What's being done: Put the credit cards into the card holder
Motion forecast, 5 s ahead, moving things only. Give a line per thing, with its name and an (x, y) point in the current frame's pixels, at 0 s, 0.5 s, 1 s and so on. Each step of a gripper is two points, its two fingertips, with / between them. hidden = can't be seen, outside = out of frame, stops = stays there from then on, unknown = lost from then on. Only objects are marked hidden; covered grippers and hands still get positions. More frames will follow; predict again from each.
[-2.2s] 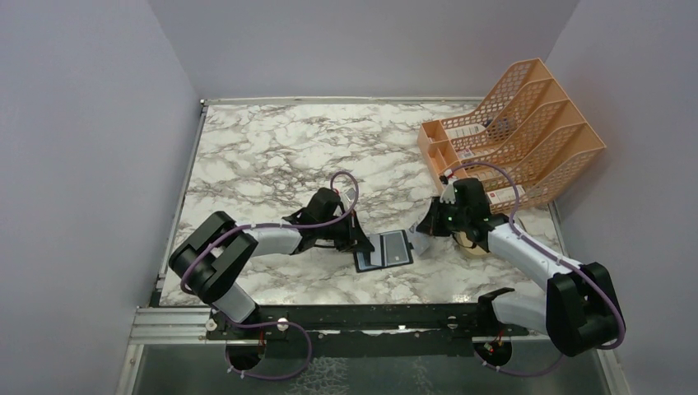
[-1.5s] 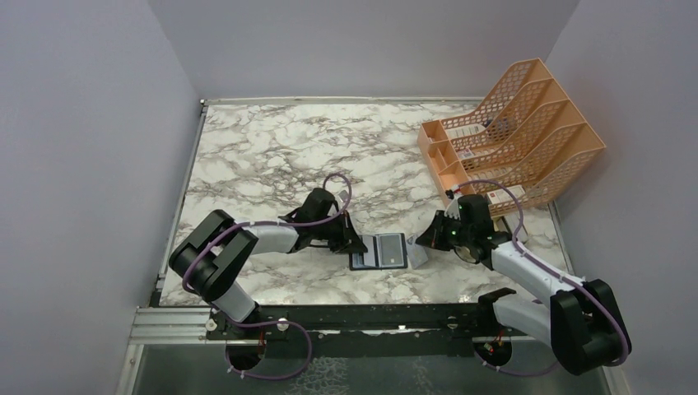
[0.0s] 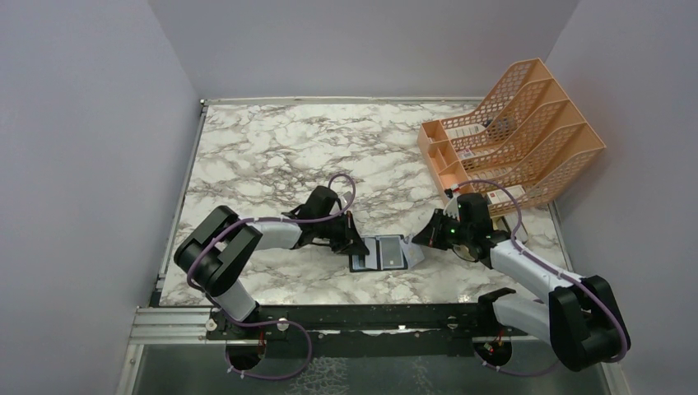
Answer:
robot's left gripper: (369, 252)/(369, 252) (369, 251)/(369, 251) (369, 249)/(369, 249) (370, 247)/(370, 247) (372, 248)/(372, 248) (376, 249)/(376, 249) (375, 246)/(383, 244) (372, 241)/(383, 238) (377, 245)/(388, 243) stops

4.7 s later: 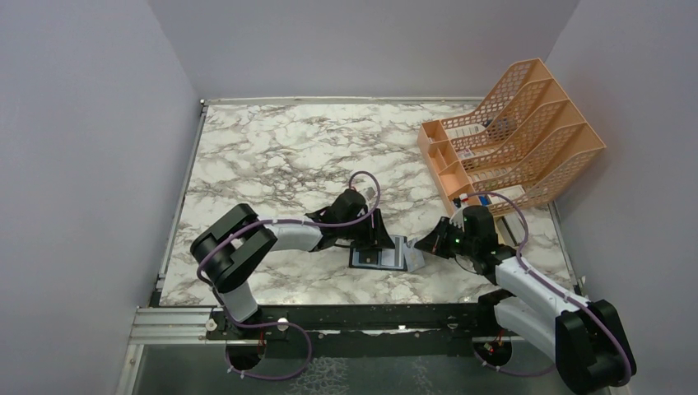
silver credit card: (413, 256) (416, 252) (411, 255) (412, 256) (412, 256) (412, 256) (412, 256) (413, 253) (416, 244) (414, 241) (403, 247)
dark credit card: (369, 250) (369, 250) (369, 250) (369, 250) (369, 250) (369, 250) (371, 250) (378, 250) (387, 251) (393, 252) (393, 252)
robot's left gripper: (383, 248)/(394, 246) (365, 238)/(380, 236) (353, 235)/(369, 232) (361, 237)/(375, 233) (360, 239)/(374, 236) (360, 240)/(374, 236) (369, 244)/(382, 240) (382, 242)/(395, 238) (388, 244)/(401, 240) (369, 237)/(369, 237) (352, 245)/(352, 245)
robot's right gripper: (416, 245)/(416, 245) (418, 240)/(419, 240) (414, 244)/(414, 245) (414, 245)/(414, 245) (414, 245)/(414, 245) (414, 245)/(414, 245) (414, 244)/(414, 245) (416, 240)/(417, 240) (428, 223)/(429, 223) (414, 233)/(415, 233) (405, 234)/(405, 234)

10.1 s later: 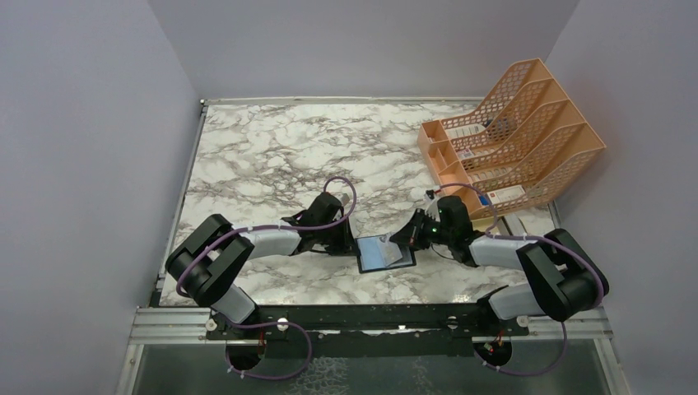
robot's left gripper: (359, 252)/(359, 252) (363, 254)/(363, 254) (365, 254)/(365, 254) (367, 254)/(367, 254) (367, 255)/(367, 255) (367, 255)/(367, 255) (366, 250)/(366, 250) (381, 250)/(381, 250) (379, 251)/(379, 251) stops
robot's right gripper: (391, 239)/(391, 239) (392, 240)/(393, 240) (393, 239)/(394, 240) (393, 232)/(405, 234) (394, 239)/(406, 240) (391, 242)/(401, 244) (396, 240)/(407, 240) (393, 244)/(402, 244) (395, 243)/(404, 243) (394, 245)/(397, 245) (395, 246)/(395, 246)

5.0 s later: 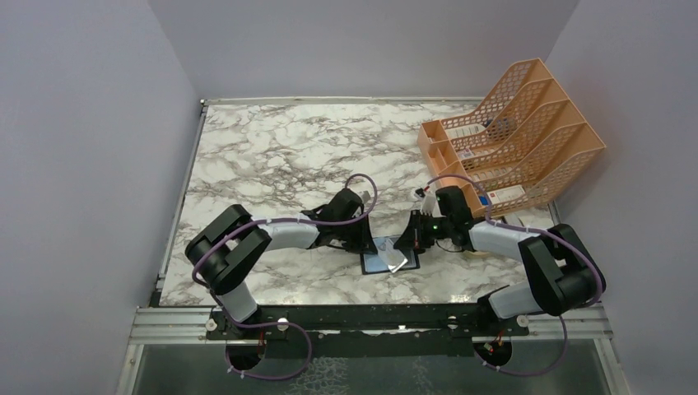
silver credit card: (393, 256) (392, 256) (395, 253) (396, 252) (395, 252) (395, 252) (394, 252) (394, 252) (386, 252) (379, 252) (377, 252)
robot's left gripper: (375, 251)/(376, 251) (361, 260)/(362, 260) (362, 261)/(363, 261) (366, 263)/(366, 263) (367, 264)/(368, 264) (369, 266)/(369, 266) (369, 266)/(370, 266) (369, 266)/(370, 266) (366, 261)/(366, 261) (354, 246)/(360, 245) (343, 233)/(365, 234)
robot's right gripper: (395, 246)/(395, 246) (395, 246)/(396, 246) (399, 243)/(400, 243) (401, 242)/(401, 242) (403, 240)/(403, 240) (400, 244)/(401, 245) (398, 240)/(406, 241) (393, 246)/(402, 247) (383, 252)/(390, 253) (380, 240)/(388, 241) (405, 186)/(417, 185)

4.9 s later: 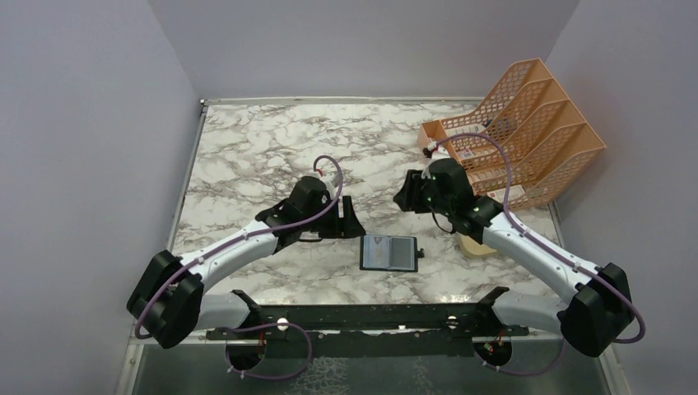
robot's left gripper: (348, 232)/(365, 232) (334, 238)/(357, 245) (332, 242)/(354, 257) (329, 241)/(352, 256) (327, 240)/(350, 255) (327, 239)/(350, 255) (326, 239)/(349, 255) stops
robot's right gripper: (396, 198)/(408, 197) (452, 176)/(467, 172) (493, 205)/(505, 198) (499, 227)/(510, 219) (505, 229)/(514, 221) (508, 229)/(518, 221) (507, 229)/(517, 221) (508, 228)/(514, 223) (510, 226)/(514, 223) (510, 221)/(511, 221) (505, 206)/(505, 205)

